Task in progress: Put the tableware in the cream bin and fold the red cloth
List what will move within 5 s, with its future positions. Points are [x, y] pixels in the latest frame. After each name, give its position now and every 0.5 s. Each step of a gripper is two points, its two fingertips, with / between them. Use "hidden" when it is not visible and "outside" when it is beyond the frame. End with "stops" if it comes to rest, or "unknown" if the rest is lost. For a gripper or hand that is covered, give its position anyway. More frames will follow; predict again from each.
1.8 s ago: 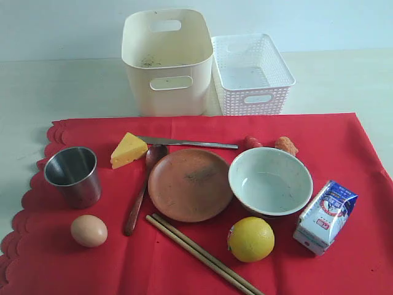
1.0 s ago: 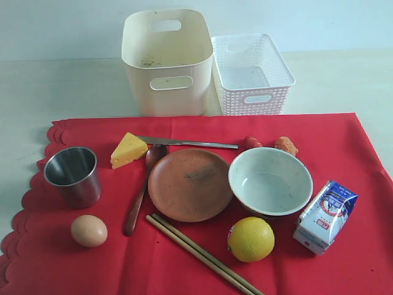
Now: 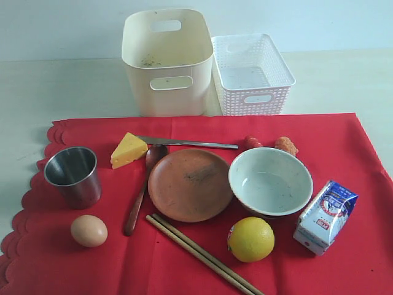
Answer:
robot's right gripper: outside outside outside outside outside outside outside outside [377, 114]/[385, 115] [317, 111]/[345, 115] [279, 130]/[304, 131]

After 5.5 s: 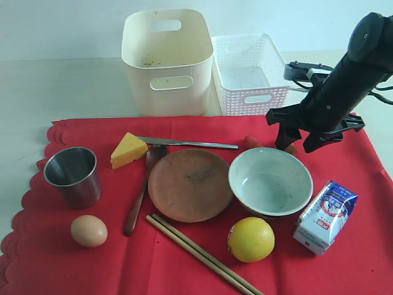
orange fried nugget: [287, 149] [290, 149] [291, 133] [294, 103] [285, 63] [274, 38] [256, 60] [250, 85] stops
robot's right gripper: [277, 147]/[305, 149] [277, 153]/[300, 155] [280, 141]/[299, 142] [284, 104]/[304, 106] [280, 39]/[301, 42] [263, 39]/[281, 40] [247, 62]/[263, 63] [244, 76]/[260, 77] [246, 67]/[269, 68] [261, 47]/[286, 48] [271, 27]/[298, 29]

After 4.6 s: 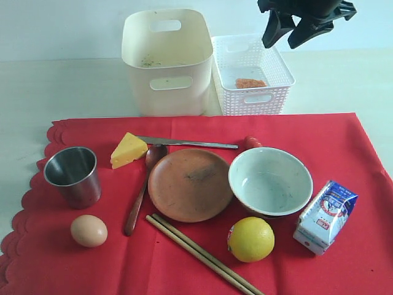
red sausage: [257, 150] [257, 150] [257, 150] [257, 150] [257, 150] [259, 151] [260, 124] [260, 97] [258, 73] [248, 55] [239, 46]
robot's right gripper: [264, 43]/[290, 44] [273, 34]/[301, 35] [270, 86]/[296, 86] [240, 113]/[266, 108] [242, 133]/[267, 128] [242, 148]/[267, 143] [247, 155]/[262, 152] [249, 132]/[265, 128] [246, 65]/[263, 61] [235, 7]/[253, 3] [226, 43]/[241, 40]

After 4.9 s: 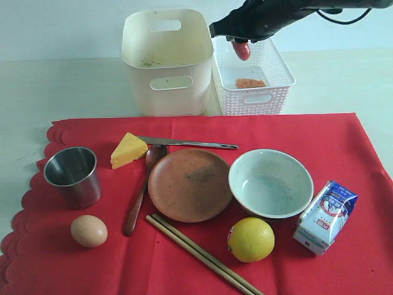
red sausage: [239, 41] [235, 66] [228, 87] stops
robot's right gripper: [227, 36]/[243, 33] [224, 66]/[239, 62] [221, 76]/[242, 68] [225, 53]/[251, 43] [236, 47]/[263, 36] [247, 38]/[277, 28] [231, 17]/[265, 16] [235, 27]/[268, 26] [284, 60]/[320, 52] [336, 164]/[374, 146] [318, 213]/[374, 185]

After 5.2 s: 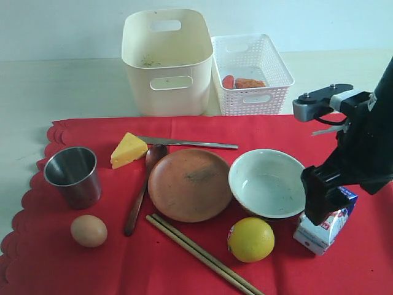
white bowl: [271, 185] [271, 185] [271, 185] [271, 185] [271, 185] [271, 185] [271, 185] [270, 183] [270, 180] [269, 177] [269, 175]
robot's right gripper: [312, 218]/[366, 190] [315, 228]/[359, 193] [306, 226]/[345, 190] [303, 233]/[342, 199] [309, 229]/[351, 195] [343, 225]/[357, 170] [342, 239]/[330, 181] [347, 233]/[337, 203] [343, 240]/[336, 212] [327, 251]/[323, 205] [327, 248]/[325, 216]

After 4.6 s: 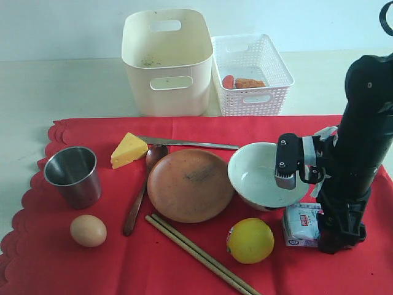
blue and white milk carton: [322, 225] [329, 225] [338, 220] [330, 169] [300, 101] [267, 47] [254, 43] [241, 58] [237, 69] stops
robot's right gripper: [325, 250]/[323, 204] [329, 250]/[327, 218] [351, 252]/[347, 218] [346, 224]/[353, 189] [283, 112]/[307, 94] [248, 54]/[274, 44] [236, 50]/[259, 46] [230, 66]/[251, 62] [229, 43]/[261, 36] [242, 23]/[276, 18] outside

